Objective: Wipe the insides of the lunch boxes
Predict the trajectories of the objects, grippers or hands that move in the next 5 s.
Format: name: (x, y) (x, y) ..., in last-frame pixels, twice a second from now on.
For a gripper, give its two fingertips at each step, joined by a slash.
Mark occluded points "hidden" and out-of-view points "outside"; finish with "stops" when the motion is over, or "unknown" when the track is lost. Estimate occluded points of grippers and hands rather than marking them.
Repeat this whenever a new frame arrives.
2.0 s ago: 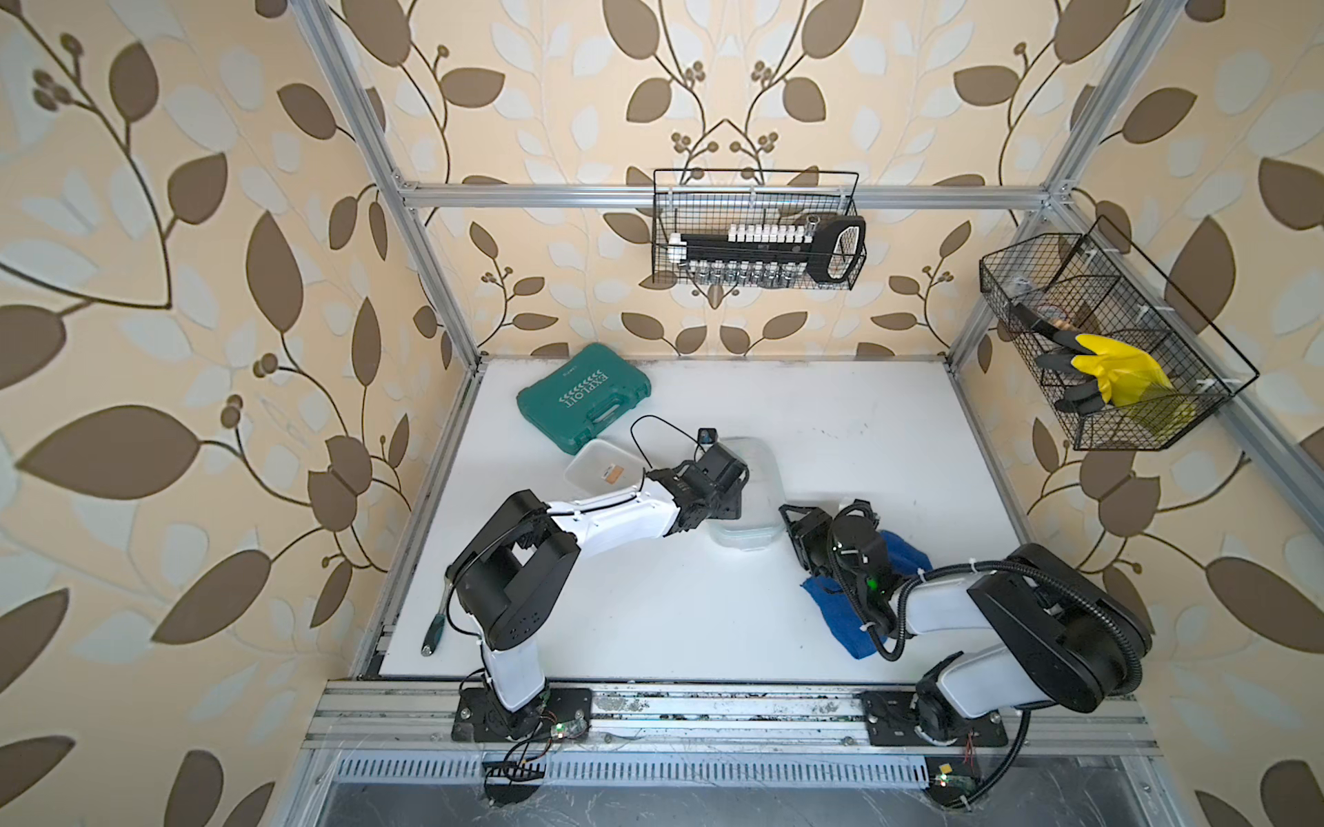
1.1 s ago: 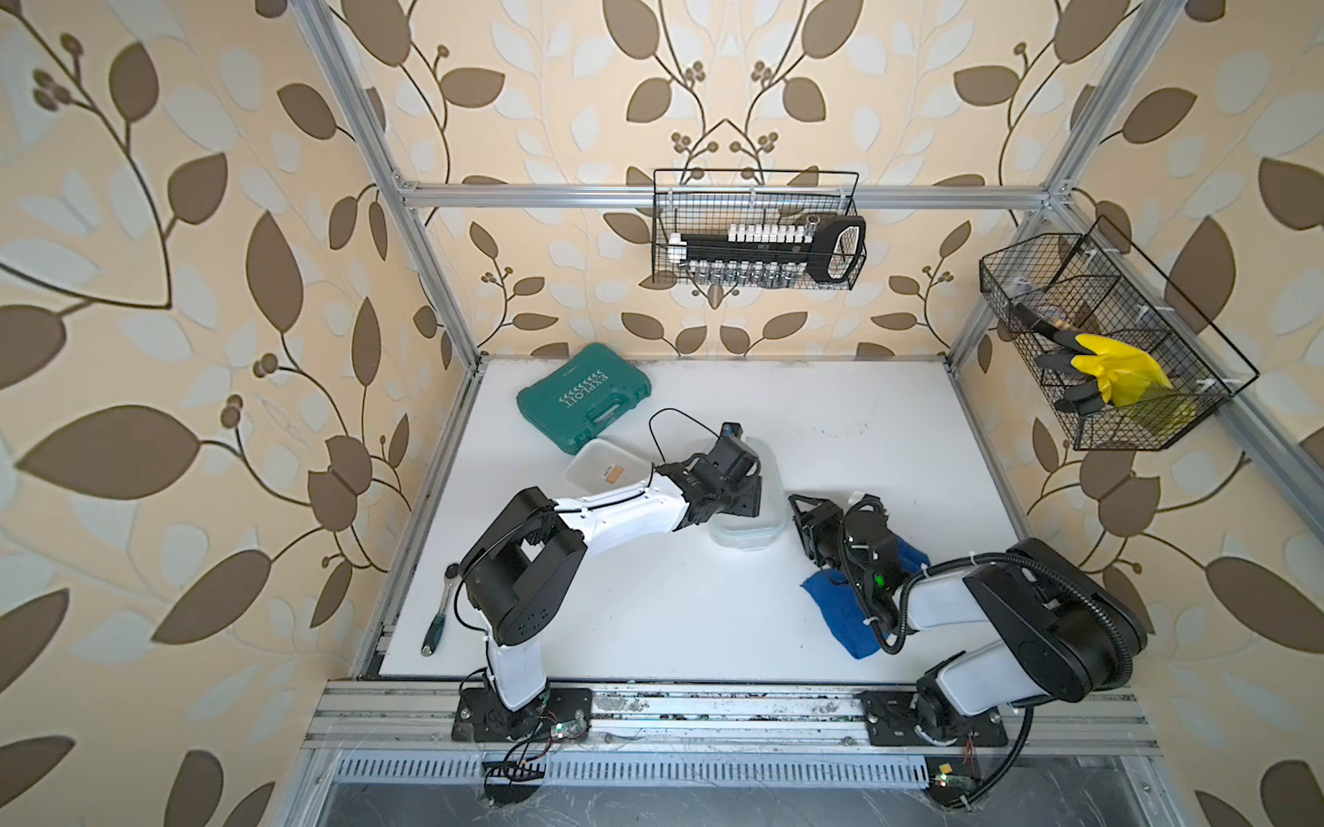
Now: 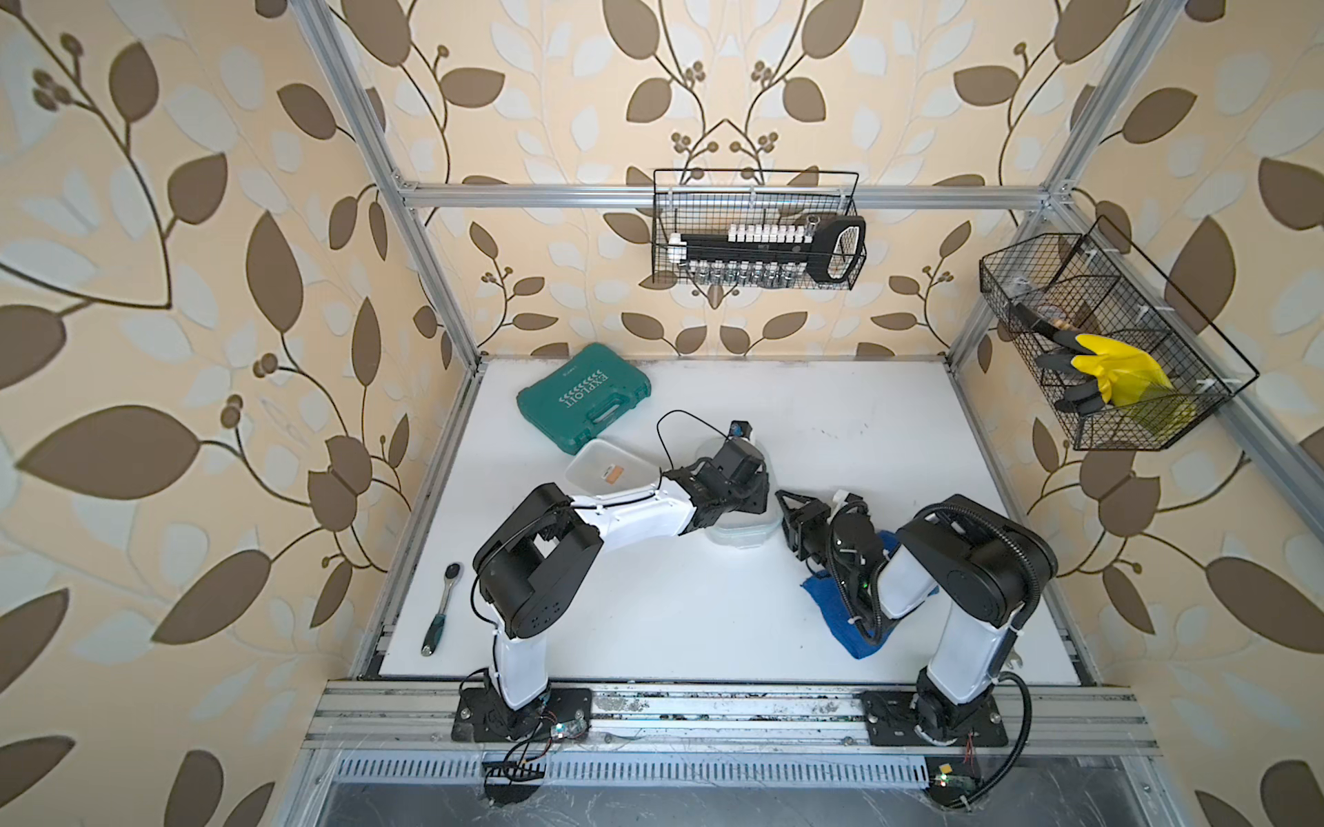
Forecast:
large clear lidded lunch box: (739, 492) (737, 490) (734, 490) (719, 487) (704, 484) (689, 482) (693, 484) (693, 484) (695, 485) (706, 489) (722, 498)
robot's left gripper: (742, 485)/(768, 489) (751, 487)/(769, 489) (759, 489)/(770, 490) (764, 491)/(772, 492) (755, 508)/(763, 509) (720, 469)/(757, 474) (662, 465)/(699, 465) (659, 461)/(695, 462) (663, 459)/(697, 459) (676, 463)/(708, 460) (686, 484)/(718, 478)

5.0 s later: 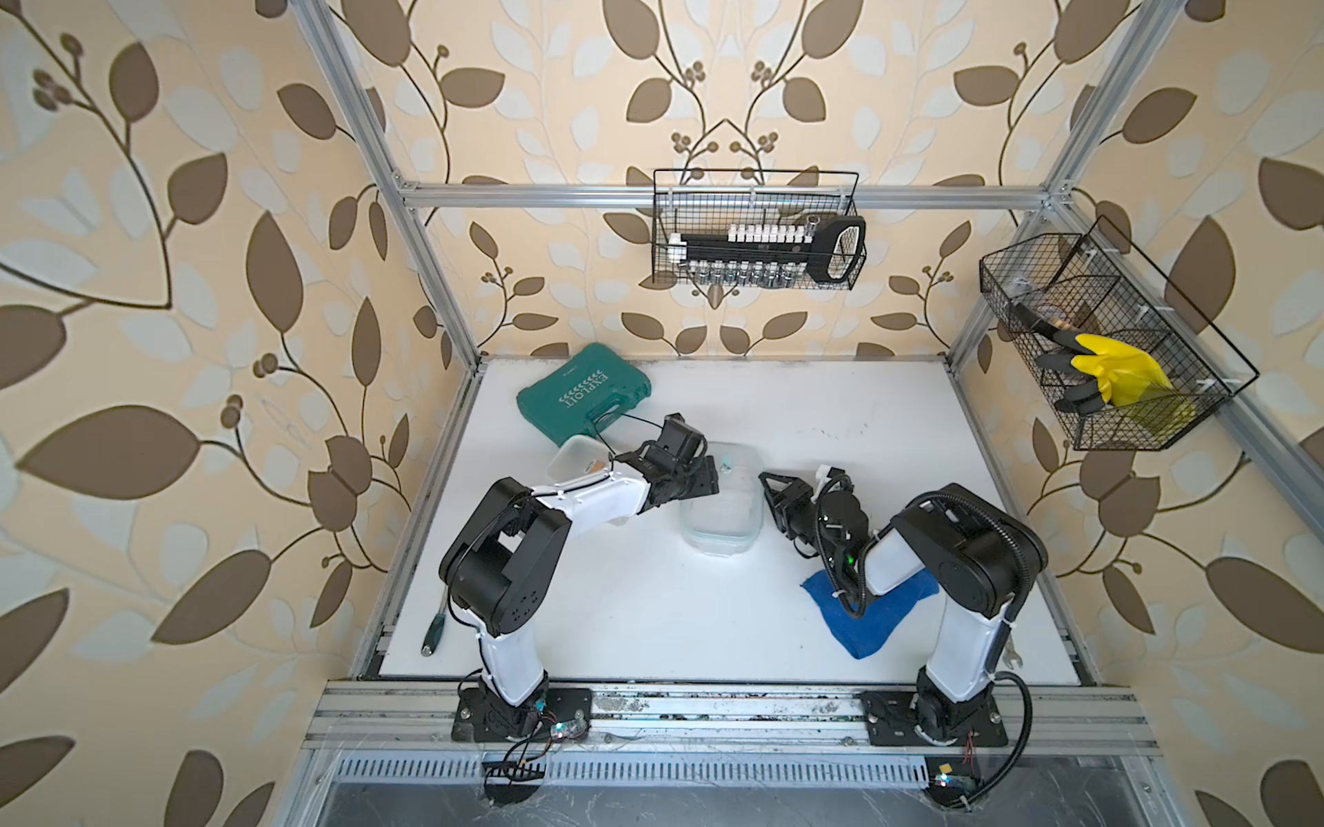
robot's left gripper: (686, 484)/(718, 478) (682, 499)/(718, 494) (703, 464)/(740, 466) (723, 480)/(758, 489) (729, 478)/(764, 487) (734, 479)/(763, 485) (734, 479)/(757, 482) stops
robot's right gripper: (761, 476)/(764, 491) (769, 470)/(772, 487) (790, 467)/(793, 490) (784, 500)/(788, 522) (772, 505)/(775, 525) (771, 505)/(771, 524) (770, 502)/(769, 520) stops

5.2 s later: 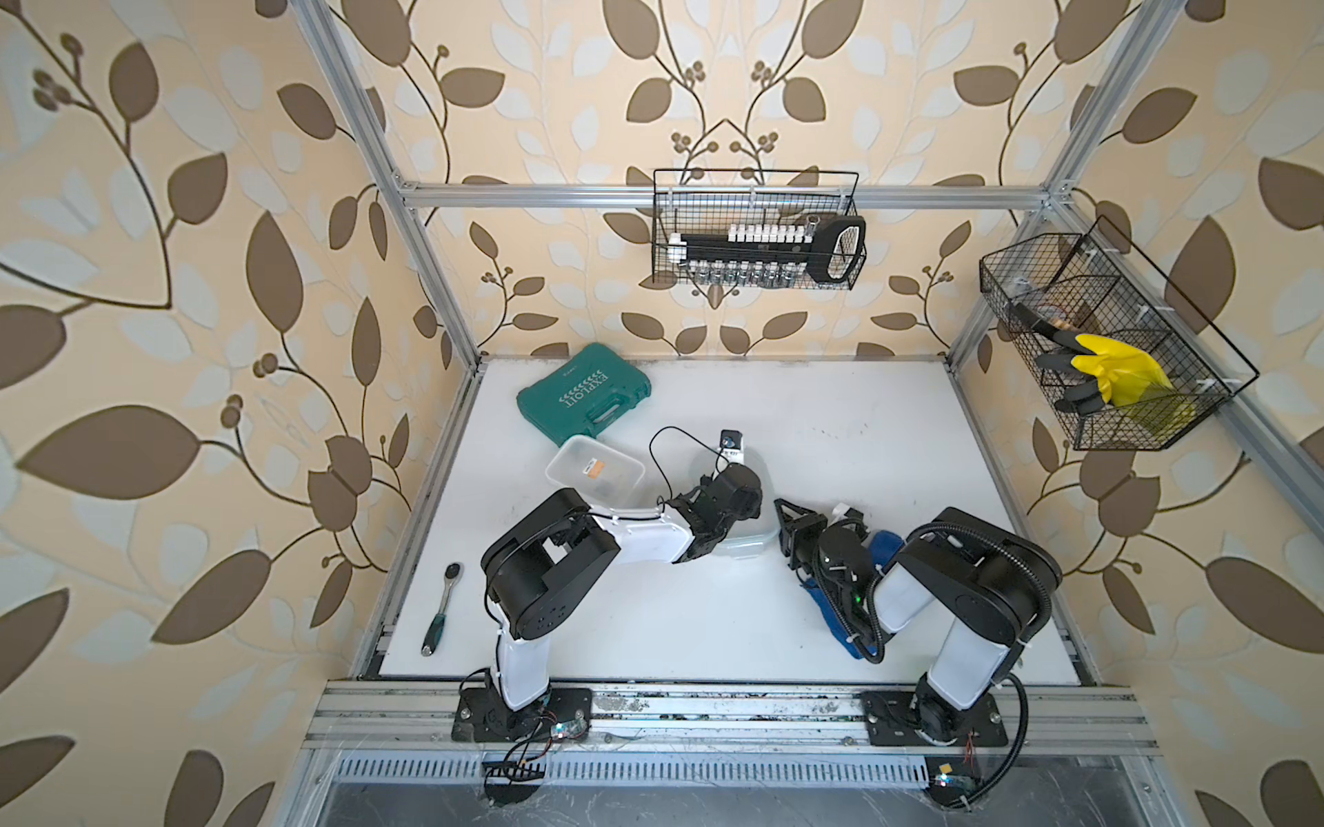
robot's left gripper: (738, 480)/(753, 482) (743, 481)/(758, 484) (762, 486)/(777, 490) (761, 487)/(775, 491) (759, 491)/(773, 496) (746, 497)/(780, 508) (724, 479)/(769, 497) (679, 522)/(722, 532) (708, 515)/(749, 519) (690, 505)/(730, 501) (689, 516)/(718, 496)
robot's right gripper: (777, 502)/(776, 512) (781, 502)/(781, 511) (789, 507)/(791, 517) (788, 507)/(791, 516) (791, 497)/(791, 498) (795, 482)/(797, 491) (795, 492)/(800, 509) (783, 508)/(789, 526) (784, 511)/(792, 529) (792, 481)/(806, 496) (746, 484)/(767, 483)

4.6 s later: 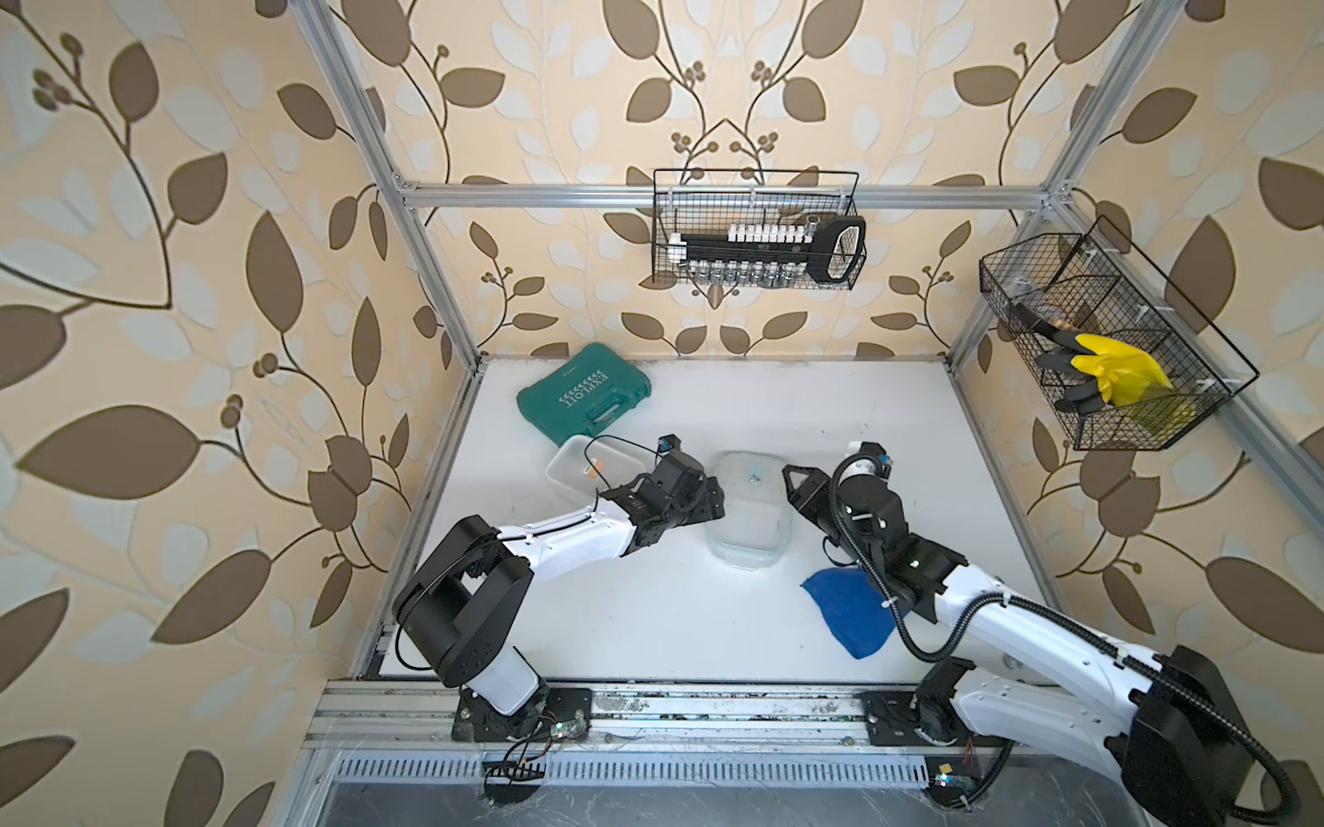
robot's left gripper: (683, 503)/(722, 495) (695, 513)/(722, 492) (710, 511)/(725, 490) (706, 516)/(721, 496) (708, 511)/(716, 498) (706, 500)/(707, 499) (705, 514)/(714, 501) stops
robot's right gripper: (785, 469)/(802, 483) (748, 493)/(765, 490) (745, 508)/(747, 507) (738, 508)/(740, 508) (736, 507)/(737, 508) (731, 508)/(733, 508) (733, 509)/(737, 510) (744, 506)/(750, 507) (729, 505)/(730, 505) (724, 507)/(729, 508) (756, 502)/(778, 503)

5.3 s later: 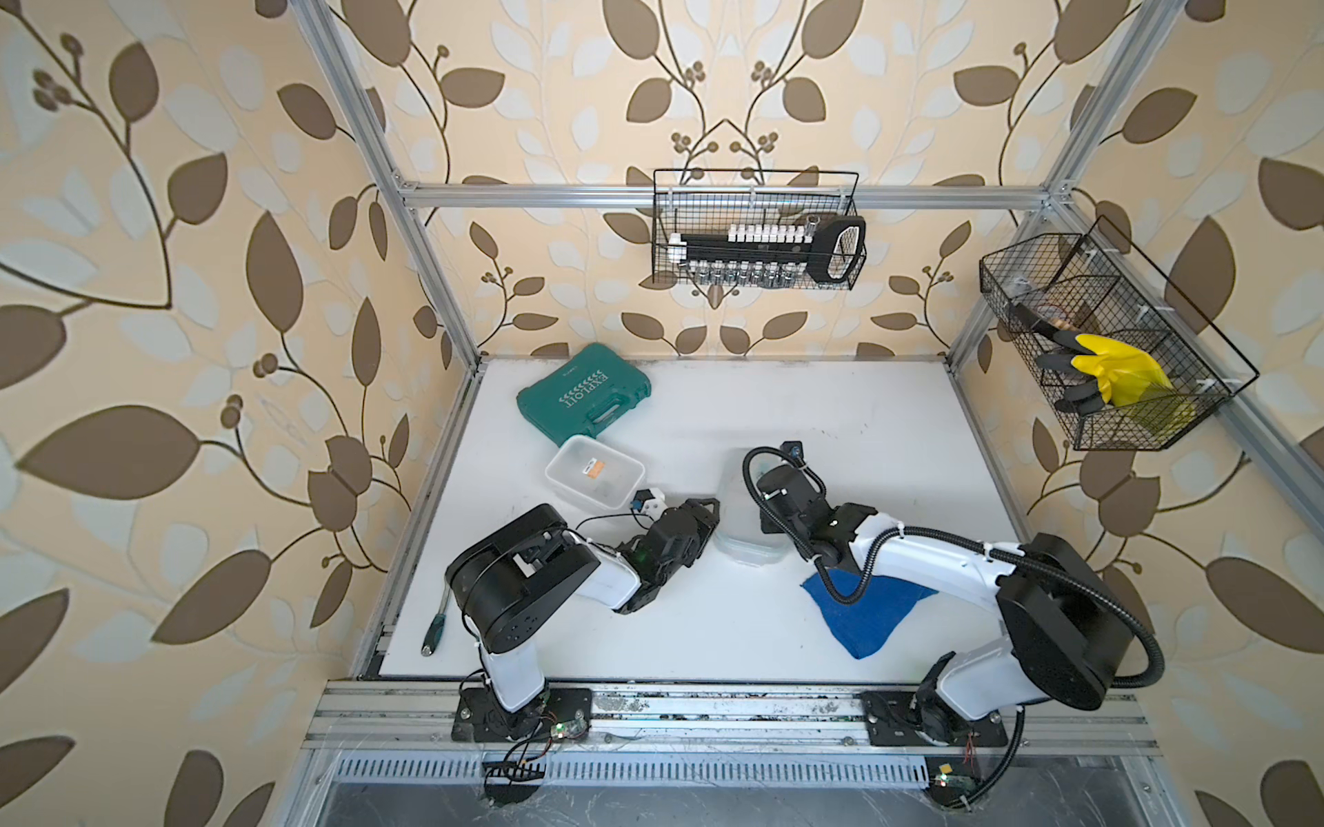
robot's right gripper: (767, 497)/(789, 496) (754, 492)/(775, 492) (747, 493)/(753, 494) (743, 493)/(744, 493) (739, 491)/(740, 491) (736, 490)/(737, 491) (730, 491)/(731, 491) (722, 490)/(734, 493) (771, 496)/(795, 500) stops

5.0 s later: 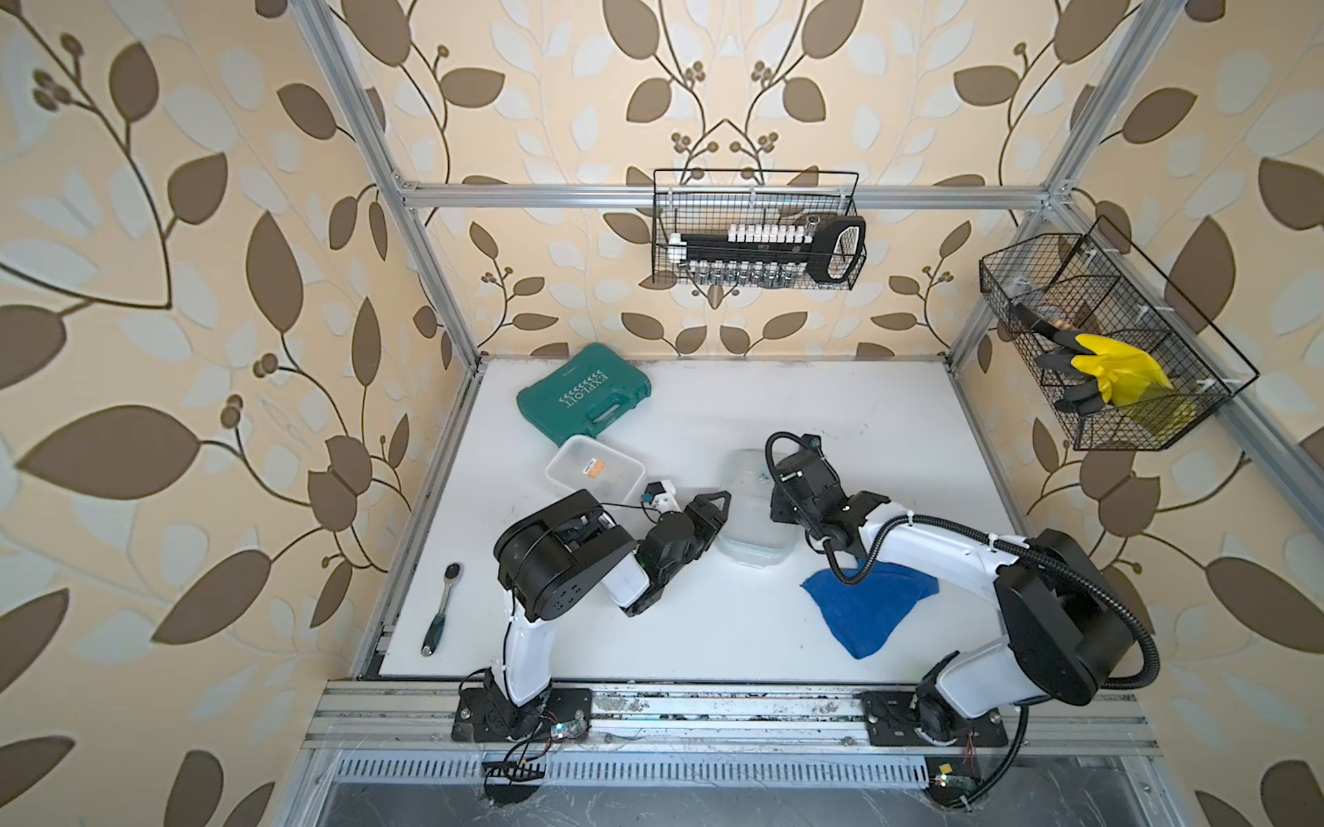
robot's left gripper: (719, 512)/(729, 495) (718, 511)/(728, 495) (717, 509)/(725, 496) (719, 502)/(724, 492) (717, 503)/(722, 495) (720, 504)/(721, 503) (719, 502)/(720, 501) (693, 496)/(714, 479) (707, 509)/(723, 490) (728, 485)/(729, 484) (730, 477)/(730, 476)
robot's right gripper: (773, 495)/(796, 497) (774, 492)/(795, 495) (773, 491)/(793, 494) (768, 487)/(787, 490) (757, 488)/(773, 490) (741, 491)/(756, 492) (738, 497)/(760, 499) (763, 533)/(796, 527) (770, 527)/(806, 519) (778, 526)/(815, 518) (744, 529)/(785, 516)

